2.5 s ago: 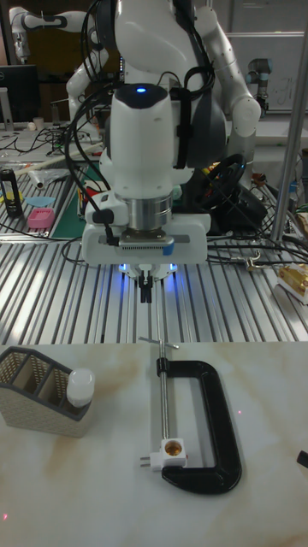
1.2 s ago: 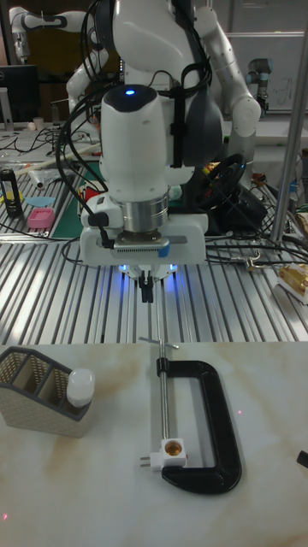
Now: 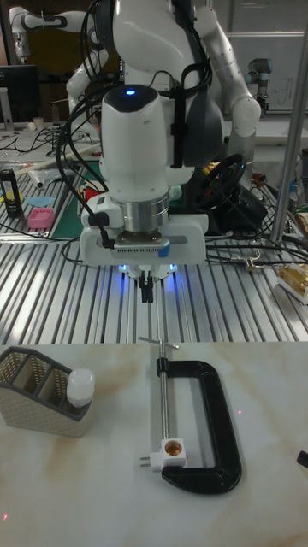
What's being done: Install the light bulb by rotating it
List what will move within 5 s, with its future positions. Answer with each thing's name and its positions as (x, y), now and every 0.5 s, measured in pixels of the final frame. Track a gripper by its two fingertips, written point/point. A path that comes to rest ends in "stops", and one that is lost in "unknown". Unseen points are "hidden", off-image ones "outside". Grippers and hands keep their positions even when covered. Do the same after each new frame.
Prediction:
robot gripper: (144, 302)/(151, 302) (144, 302)/(151, 302) (144, 302)/(151, 302) (144, 302)/(151, 302) (144, 302)/(151, 302) (144, 302)/(151, 302) (144, 302)/(151, 302) (144, 302)/(151, 302) (144, 303)/(150, 303) (143, 305)/(150, 305) (138, 316)/(144, 316)

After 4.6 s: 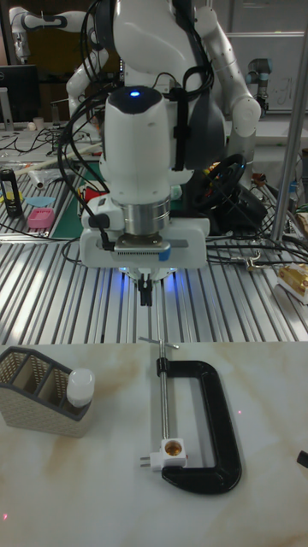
robot gripper: (143, 305)/(150, 305) (137, 319)/(143, 319) (130, 332)/(137, 332) (124, 340)/(130, 340) (118, 343)/(124, 344) (111, 345)/(118, 346) (111, 345)/(117, 346) (111, 345)/(118, 345) (111, 346)/(118, 347) (111, 349)/(118, 350) (105, 356)/(116, 357)

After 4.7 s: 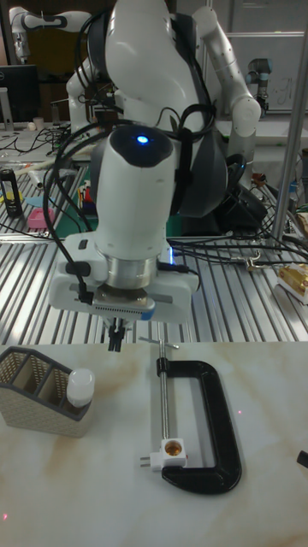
robot gripper: (111, 350)/(117, 351) (101, 360)/(115, 362) (91, 369)/(112, 372) (80, 376)/(113, 381) (68, 374)/(125, 383) (67, 374)/(125, 383) (66, 366)/(123, 375) (64, 361)/(119, 370) (54, 365)/(108, 372) (56, 368)/(109, 375) (56, 373)/(109, 380)

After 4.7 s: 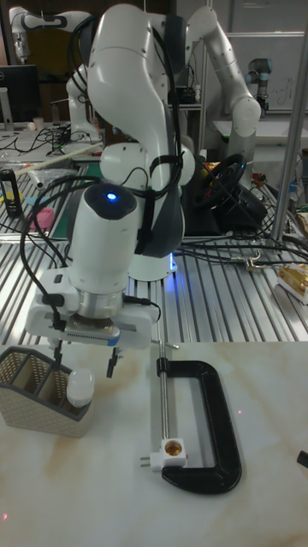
robot gripper: (56, 370)/(109, 377) (56, 375)/(108, 382) (56, 380)/(107, 386) (56, 384)/(107, 390) (55, 388)/(106, 394) (55, 391)/(105, 398) (56, 390)/(106, 396) (57, 389)/(105, 395) (59, 390)/(103, 395) (61, 390)/(101, 395) (63, 390)/(99, 395)

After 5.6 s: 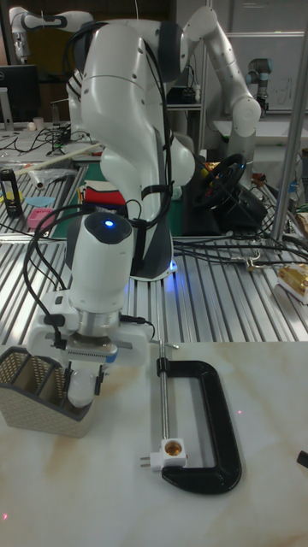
white light bulb: (81, 390) (87, 382) (92, 374) (110, 368) (127, 370) (136, 377) (142, 381) (146, 383) (151, 386) (164, 398) (177, 409)
robot gripper: (66, 390)/(97, 394) (71, 382)/(103, 387) (76, 374)/(108, 379) (93, 368)/(127, 374) (109, 371)/(143, 377) (118, 378)/(153, 385) (124, 382)/(160, 388) (128, 384)/(163, 389) (133, 388)/(169, 392) (146, 401)/(182, 402) (159, 413)/(195, 411)

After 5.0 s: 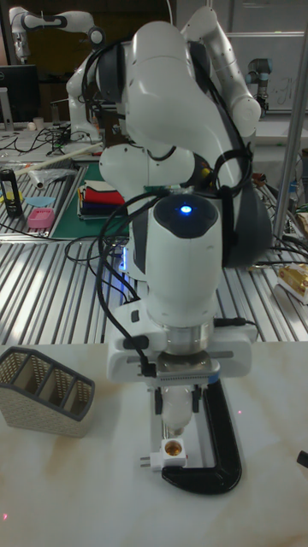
white light bulb: (177, 409) (178, 417) (179, 425) (180, 428) (179, 428) (176, 428) (175, 429) (174, 431) (174, 431) stops
robot gripper: (159, 413)/(195, 411) (160, 422)/(197, 419) (162, 430)/(198, 426) (162, 433)/(198, 430) (161, 433)/(197, 431) (159, 432)/(194, 430) (157, 433)/(192, 431) (156, 435)/(191, 432) (156, 436)/(191, 434) stops

